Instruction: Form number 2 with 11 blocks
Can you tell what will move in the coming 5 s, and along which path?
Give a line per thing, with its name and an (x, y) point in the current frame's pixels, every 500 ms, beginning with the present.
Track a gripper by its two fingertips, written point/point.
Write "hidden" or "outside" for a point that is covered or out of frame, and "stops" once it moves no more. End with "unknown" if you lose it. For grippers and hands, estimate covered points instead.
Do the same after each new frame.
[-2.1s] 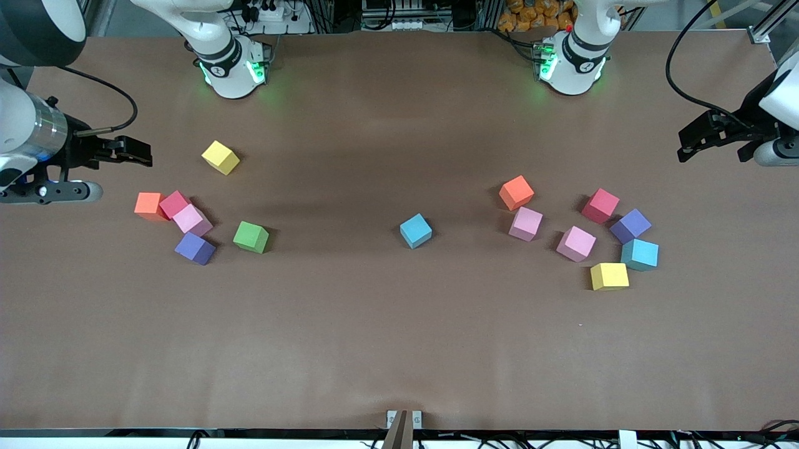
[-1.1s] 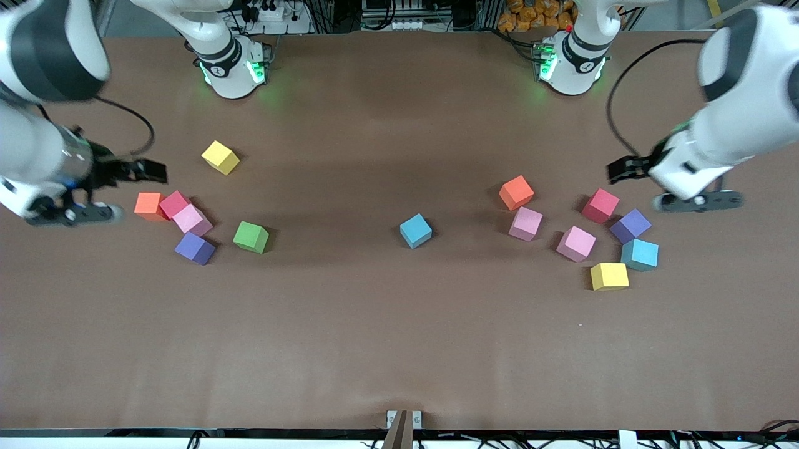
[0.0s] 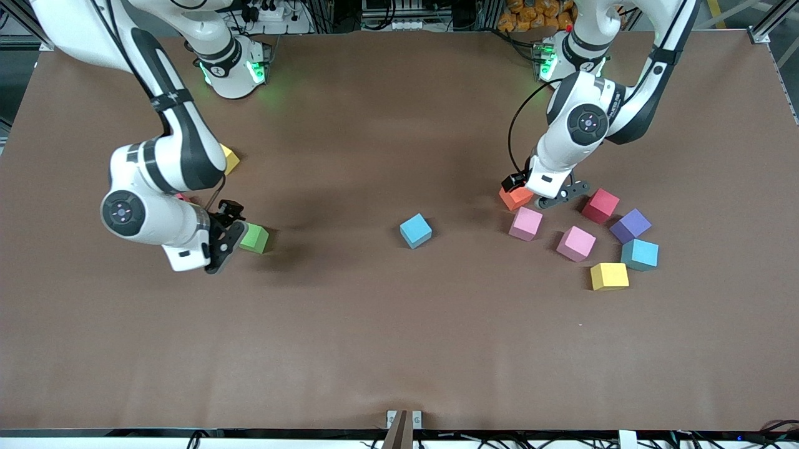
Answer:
orange block: (517, 192) (517, 192) (516, 193) (502, 188) (477, 175) hidden hidden (407, 128) stops
green block: (251, 237) (251, 237) (251, 237) (251, 237) (251, 237) (253, 237) (263, 234) (273, 231) (286, 221) (302, 207) (317, 193)
robot's left gripper: (510, 190)/(539, 178) (505, 195)/(534, 183) (503, 200)/(530, 187) (505, 197)/(521, 189) (461, 168)/(480, 165) (417, 134)/(436, 134) (397, 118)/(415, 118) (395, 123)/(413, 123) (394, 126)/(413, 125) (388, 129)/(419, 126) (411, 144)/(444, 133)
robot's right gripper: (221, 249)/(241, 219) (237, 257)/(250, 225) (242, 252)/(254, 221) (243, 250)/(255, 220) (244, 249)/(255, 222) (247, 245)/(254, 227) (253, 243)/(261, 225) (267, 239)/(276, 221) (275, 231)/(285, 214) (295, 219)/(303, 201) (310, 198)/(317, 180)

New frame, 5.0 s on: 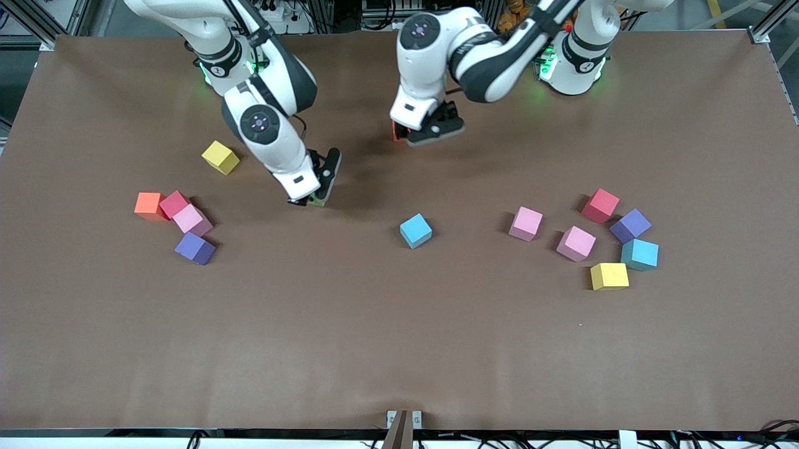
green block: (316, 195) (343, 168) (373, 140) (378, 132) stops
robot's left gripper: (408, 141)/(441, 132) (434, 192)/(467, 173) (438, 233)/(470, 215) (431, 241)/(460, 221) (422, 239)/(449, 218) (417, 244)/(443, 221) (413, 247)/(437, 224) (406, 242)/(430, 219) stops
robot's right gripper: (309, 200)/(315, 181) (344, 175)/(347, 157) (371, 147)/(375, 130) (376, 137)/(380, 121) (378, 138)/(381, 122) (380, 137)/(383, 122) (382, 137)/(385, 121) (382, 139)/(386, 116) (383, 143)/(388, 117) (374, 142)/(380, 115) (348, 148)/(359, 120)

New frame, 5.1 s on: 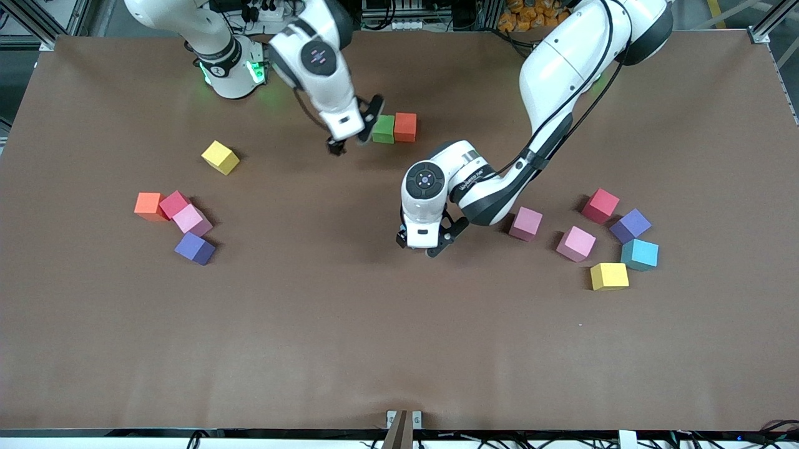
light blue block: hidden hidden hidden hidden hidden hidden (449, 161) (444, 153) (436, 143) (430, 134) (427, 130)
purple block: (195, 248) (195, 248) (195, 248) (195, 248) (195, 249) (197, 250) (198, 250) (207, 250) (217, 250) (232, 248) (247, 244)
robot's left gripper: (408, 241)/(432, 219) (411, 239)/(427, 223) (413, 242)/(427, 229) (450, 221)/(470, 215) (454, 162)/(474, 162) (454, 158)/(472, 148) (448, 169)/(457, 153) (435, 154)/(438, 137) (433, 145)/(434, 128) (430, 141)/(430, 124) (429, 137)/(429, 121)
robot's right gripper: (341, 152)/(353, 123) (262, 210)/(287, 184) (196, 249)/(224, 224) (182, 264)/(206, 237) (186, 264)/(207, 236) (190, 260)/(210, 233) (189, 261)/(208, 234) (194, 258)/(206, 241) (206, 263)/(217, 246) (226, 257)/(237, 240) (242, 250)/(254, 234)

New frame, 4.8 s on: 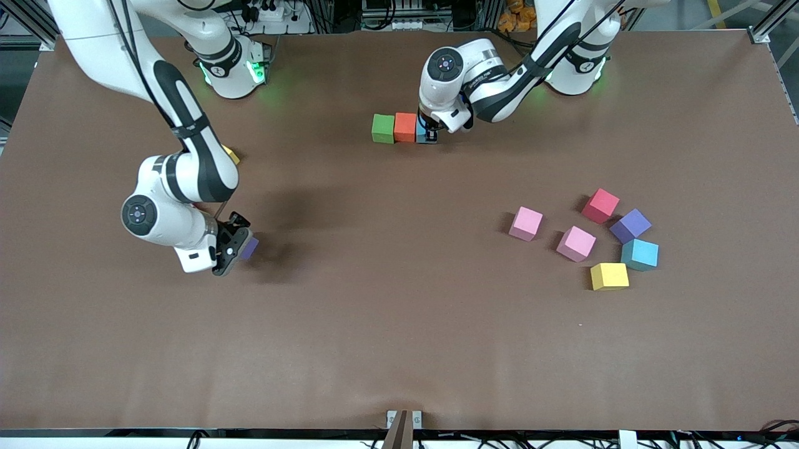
purple block: (242, 246) (254, 242) (267, 235) (281, 229) (297, 221) (325, 204) (366, 177) (400, 167) (416, 169) (422, 162) (424, 157)
robot's left gripper: (428, 137)/(428, 120) (429, 137)/(430, 121) (429, 137)/(429, 120) (429, 143)/(430, 115) (427, 148)/(429, 120) (436, 170)/(441, 140) (465, 203)/(478, 174) (496, 222)/(521, 201) (505, 215)/(538, 213) (510, 209)/(543, 219) (516, 210)/(549, 221)
robot's right gripper: (236, 253)/(247, 236) (247, 249)/(259, 232) (265, 242)/(278, 227) (275, 235)/(290, 221) (292, 225)/(308, 213) (318, 206)/(337, 198) (361, 176)/(381, 173) (391, 166)/(410, 167) (409, 173)/(428, 174) (413, 166)/(431, 167) (415, 157)/(433, 159)

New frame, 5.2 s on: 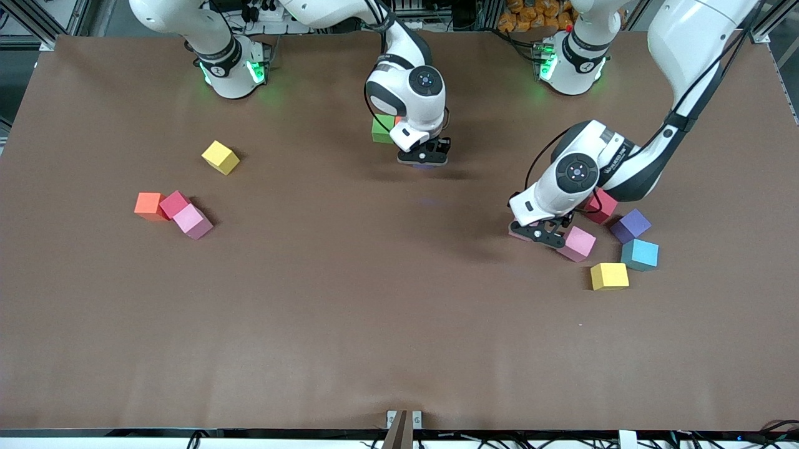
pink block: (526, 223) (526, 223) (526, 226) (526, 227) hidden hidden hidden hidden hidden (433, 190) (432, 182)
robot's left gripper: (518, 211)/(550, 223) (518, 216)/(549, 227) (519, 220)/(551, 231) (514, 220)/(547, 230) (507, 217)/(539, 227) (509, 219)/(538, 228) (510, 225)/(529, 231) (467, 221)/(487, 224) (431, 205)/(451, 206) (418, 191)/(436, 190) (418, 180)/(436, 179)
robot's right gripper: (415, 157)/(433, 158) (417, 154)/(435, 155) (413, 152)/(438, 154) (412, 153)/(442, 155) (395, 174)/(427, 174) (330, 215)/(365, 210) (265, 231)/(300, 219) (192, 235)/(223, 216) (178, 230)/(206, 209) stops

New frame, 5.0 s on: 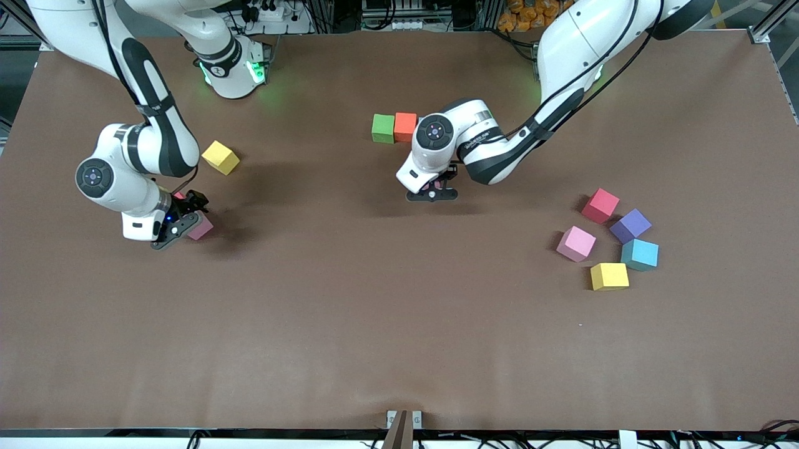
pink block: (192, 221) (192, 221) (193, 222) (198, 226) (210, 231) (238, 231) (286, 218) (340, 197) (368, 185) (380, 178) (391, 173)
robot's left gripper: (418, 180)/(436, 180) (414, 176)/(432, 175) (411, 172)/(430, 172) (412, 170)/(430, 170) (409, 169)/(435, 169) (411, 174)/(443, 173) (459, 205)/(495, 199) (538, 232)/(575, 228) (565, 234)/(601, 242) (572, 233)/(604, 247) (571, 235)/(603, 250)
robot's right gripper: (177, 231)/(204, 211) (180, 233)/(206, 213) (186, 232)/(205, 216) (188, 234)/(204, 222) (200, 238)/(216, 226) (229, 239)/(245, 226) (284, 227)/(296, 211) (336, 205)/(344, 187) (366, 192)/(370, 174) (380, 187)/(384, 169) (393, 184)/(397, 167)

